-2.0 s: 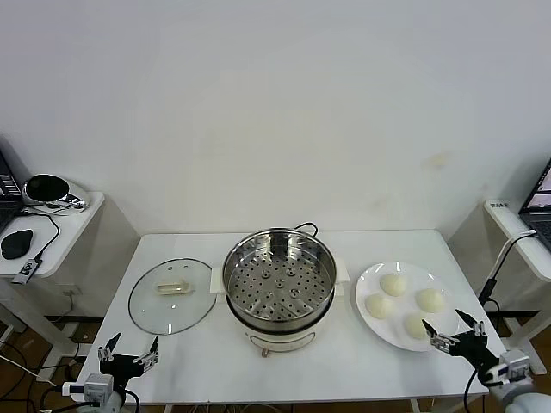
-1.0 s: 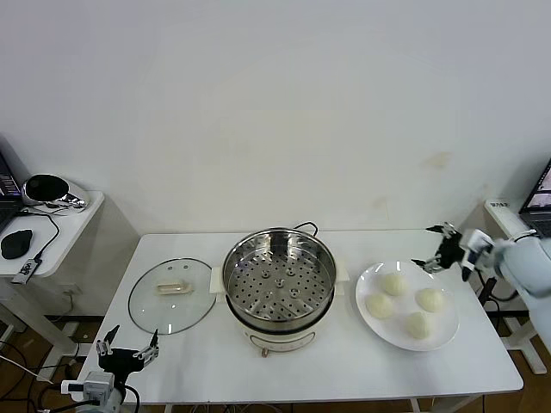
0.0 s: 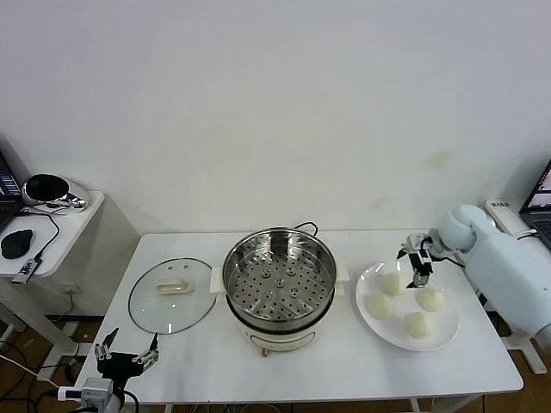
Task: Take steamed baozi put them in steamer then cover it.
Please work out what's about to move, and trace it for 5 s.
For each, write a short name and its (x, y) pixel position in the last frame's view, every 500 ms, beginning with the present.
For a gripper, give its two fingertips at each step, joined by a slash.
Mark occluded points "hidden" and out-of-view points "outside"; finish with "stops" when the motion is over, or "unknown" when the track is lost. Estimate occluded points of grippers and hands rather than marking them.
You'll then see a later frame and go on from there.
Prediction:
white baozi: (393, 284) (393, 284) (393, 284) (393, 284) (396, 278) (362, 254) (327, 231) (293, 207) (279, 230) (271, 246) (273, 253)
right gripper: (406, 287)/(397, 258) (402, 298)/(393, 270) (399, 296)/(391, 269) (398, 295)/(392, 272) (400, 288)/(395, 267) (368, 264)/(358, 244) (336, 239)/(321, 221) (304, 214)/(283, 199) (292, 233)/(268, 223) (285, 247)/(260, 240) (287, 255)/(261, 246)

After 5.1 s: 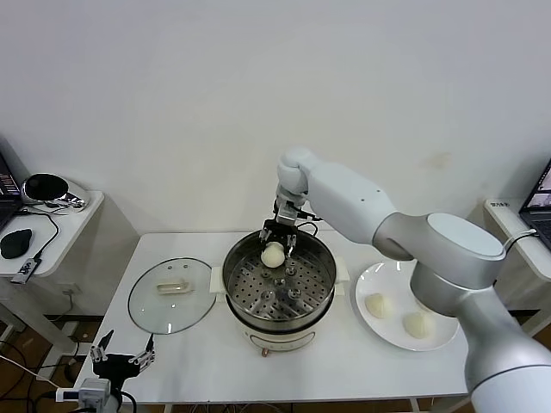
white baozi: (379, 305) (379, 305) (379, 305) (379, 305) (379, 305) (379, 305) (379, 305) (379, 305) (379, 305) (378, 305) (373, 282)
left gripper: (114, 330)/(152, 333) (114, 331)/(153, 335) (116, 327)/(155, 331) (122, 326)/(161, 331) (125, 328)/(164, 334) (128, 331)/(166, 336) (129, 335)/(167, 340) (130, 337)/(167, 343) (131, 339)/(167, 344) (133, 340)/(170, 345) (129, 334)/(166, 339)
right gripper: (288, 256)/(262, 247) (291, 257)/(257, 244) (298, 238)/(265, 225) (353, 239)/(332, 211) (390, 273)/(378, 240) (391, 298)/(382, 266) (387, 310)/(378, 280) (383, 318)/(375, 287) (382, 319)/(375, 290) (381, 318)/(376, 293) (377, 294)/(372, 270)

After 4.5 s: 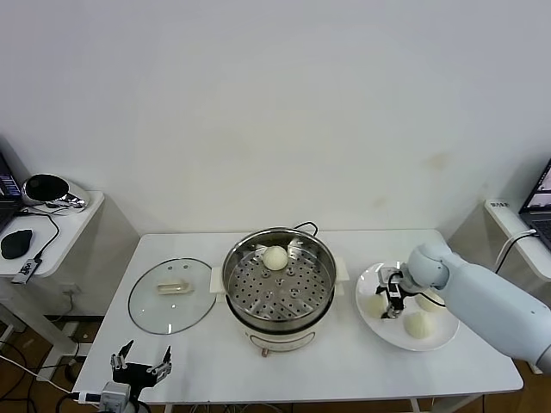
white baozi: (378, 305) (373, 282) (369, 259) (329, 236) (281, 244) (253, 267) (246, 281) stops
left gripper: (133, 340)/(170, 345) (129, 334)/(166, 339) (124, 328)/(163, 333) (116, 324)/(155, 329) (114, 323)/(154, 327) (116, 324)/(155, 327) (118, 325)/(156, 329) (121, 325)/(160, 329) (127, 326)/(165, 330) (129, 328)/(167, 332) (128, 332)/(165, 336)
right gripper: (381, 318)/(376, 293) (377, 294)/(372, 270) (374, 270)/(368, 246) (336, 248)/(329, 224) (290, 256)/(282, 232) (260, 278)/(254, 254) (252, 291)/(246, 267) (262, 291)/(252, 260) (307, 270)/(295, 238) (372, 280)/(360, 247) (412, 306)/(401, 272)

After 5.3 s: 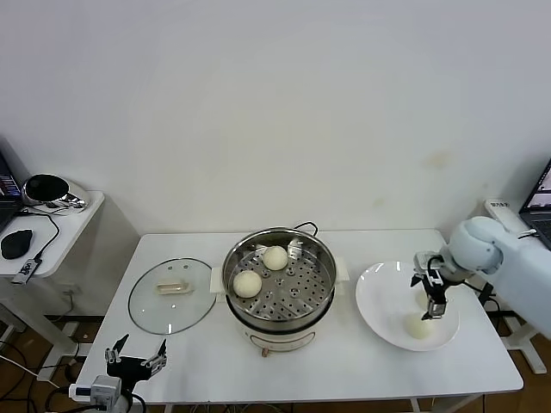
white baozi: (418, 324) (418, 324) (418, 324) (419, 317) (420, 310) (403, 298) (361, 278) (319, 259) (294, 267) (279, 293) (280, 305)
left gripper: (128, 334)/(165, 338) (127, 337)/(164, 341) (127, 339)/(164, 343) (129, 338)/(165, 342) (130, 336)/(166, 341) (129, 335)/(166, 339) (125, 333)/(162, 336) (121, 331)/(159, 334) stops
right gripper: (422, 319)/(411, 286) (424, 331)/(413, 299) (424, 338)/(414, 308) (424, 330)/(416, 303) (423, 321)/(417, 298) (407, 306)/(400, 288) (369, 283)/(356, 270) (331, 260)/(311, 252) (307, 265)/(284, 261) (293, 289)/(268, 287) (294, 300)/(268, 301)

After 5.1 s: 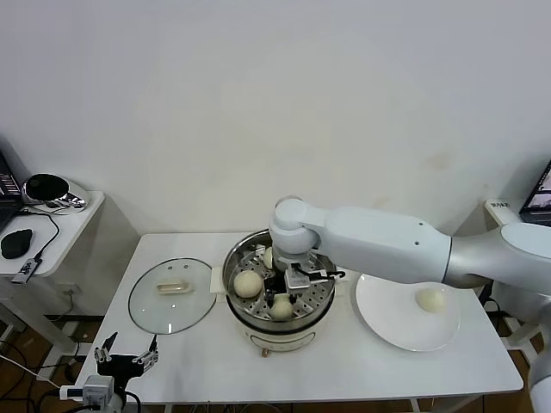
white baozi: (430, 299) (430, 299) (430, 299) (430, 299) (430, 299) (430, 299) (430, 299) (430, 299) (430, 299) (430, 299) (426, 286)
left gripper: (117, 332)/(156, 335) (118, 332)/(157, 335) (123, 333)/(161, 336) (127, 334)/(165, 338) (132, 335)/(169, 339) (131, 338)/(168, 342) stops
right gripper: (294, 301)/(269, 303) (299, 297)/(259, 297) (345, 294)/(314, 283) (391, 292)/(369, 269) (437, 289)/(424, 256) (458, 301)/(449, 268) (449, 307)/(441, 276) (439, 312)/(432, 282) (434, 315)/(426, 286) (432, 311)/(428, 289) (429, 297)/(425, 276)

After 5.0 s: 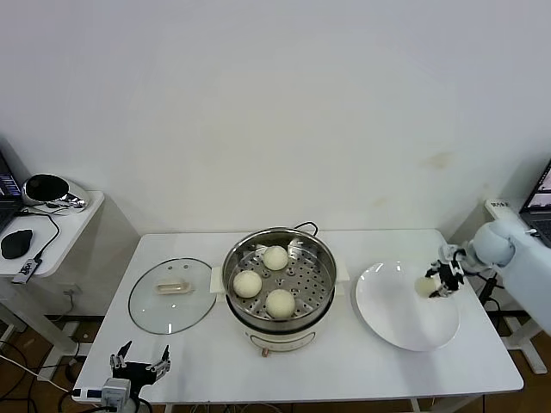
white baozi: (426, 286) (379, 261) (334, 242) (306, 254) (303, 265) (305, 270) stops
left gripper: (132, 341)/(168, 344) (126, 333)/(163, 336) (120, 325)/(158, 329) (120, 322)/(158, 325) (121, 324)/(159, 326) (121, 325)/(159, 327) (123, 324)/(161, 326) (128, 319)/(166, 322) (133, 313)/(171, 316) (139, 299)/(167, 308) (144, 285)/(163, 301)
right gripper: (429, 297)/(425, 276) (381, 272)/(377, 249) (337, 253)/(331, 230) (312, 264)/(305, 242) (309, 274)/(302, 252) (312, 277)/(302, 252) (315, 259)/(307, 228) (325, 229)/(332, 198) (343, 213)/(368, 188) (370, 243)/(398, 226) (397, 272)/(429, 264)

